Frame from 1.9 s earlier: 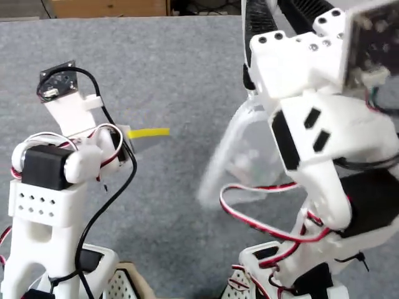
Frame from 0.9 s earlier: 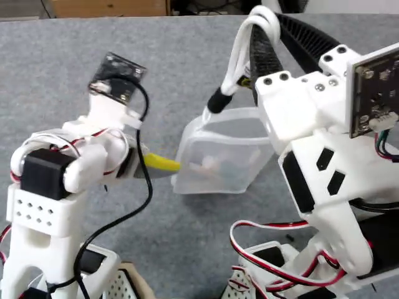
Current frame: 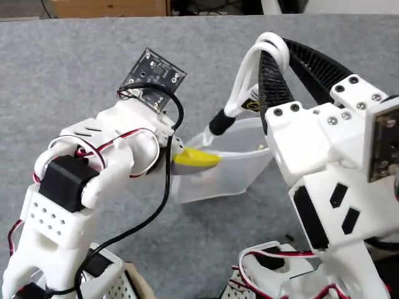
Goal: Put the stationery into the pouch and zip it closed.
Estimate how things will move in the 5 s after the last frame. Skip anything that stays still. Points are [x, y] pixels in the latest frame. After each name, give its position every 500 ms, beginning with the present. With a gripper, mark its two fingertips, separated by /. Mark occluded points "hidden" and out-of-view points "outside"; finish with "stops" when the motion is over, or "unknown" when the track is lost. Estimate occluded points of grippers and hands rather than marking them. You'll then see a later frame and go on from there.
translucent zipper pouch with stationery: [221, 161] [221, 161] [221, 161] [221, 161] [219, 160] [217, 160] [214, 158] [214, 156] [200, 162] [186, 167] [182, 167]
left gripper: [221, 159]/[218, 164] [234, 181]/[230, 186] [231, 188]/[226, 192] [221, 172]/[217, 177] [216, 164]/[214, 170] [211, 156]/[211, 163] [203, 146]/[204, 151] [200, 145]/[202, 149] [193, 148]/[195, 152] [185, 151]/[188, 155] [179, 150]/[181, 154]
right gripper: [265, 45]/[276, 39] [265, 47]/[276, 40] [265, 47]/[276, 40] [265, 47]/[276, 40] [264, 48]/[276, 41] [264, 49]/[275, 42] [263, 53]/[274, 46] [284, 40]/[295, 34] [291, 35]/[302, 31] [297, 31]/[308, 27] [309, 38]/[318, 35]

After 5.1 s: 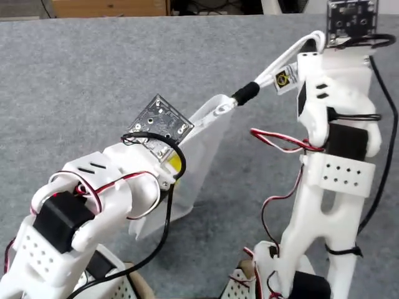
translucent zipper pouch with stationery: [181, 167] [182, 166] [190, 163] [215, 153] [267, 146] stops
left gripper: [178, 149]/[180, 154] [178, 149]/[181, 154] [179, 150]/[181, 154] [175, 147]/[178, 151] [169, 148]/[172, 153] [160, 145]/[163, 151] [178, 167]/[176, 174] [180, 170]/[176, 176] [168, 167]/[167, 172] [144, 164]/[147, 169] [121, 174]/[119, 178]
right gripper: [311, 39]/[320, 36] [320, 50]/[329, 47] [345, 68]/[353, 65] [368, 81]/[375, 80] [381, 100]/[387, 101] [366, 101]/[373, 102] [346, 110]/[352, 111] [309, 123]/[315, 124] [284, 133]/[290, 133] [275, 139]/[282, 138] [273, 142]/[283, 140]

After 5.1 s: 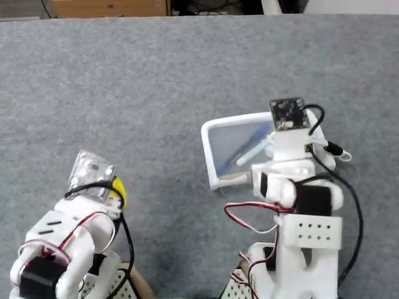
left gripper: [117, 176]/[113, 180] [108, 169]/[104, 173] [108, 174]/[104, 176] [103, 177]/[99, 179] [100, 178]/[96, 180] stops
right gripper: [272, 142]/[284, 141] [271, 158]/[284, 156] [265, 170]/[274, 168] [260, 176]/[267, 175] stops

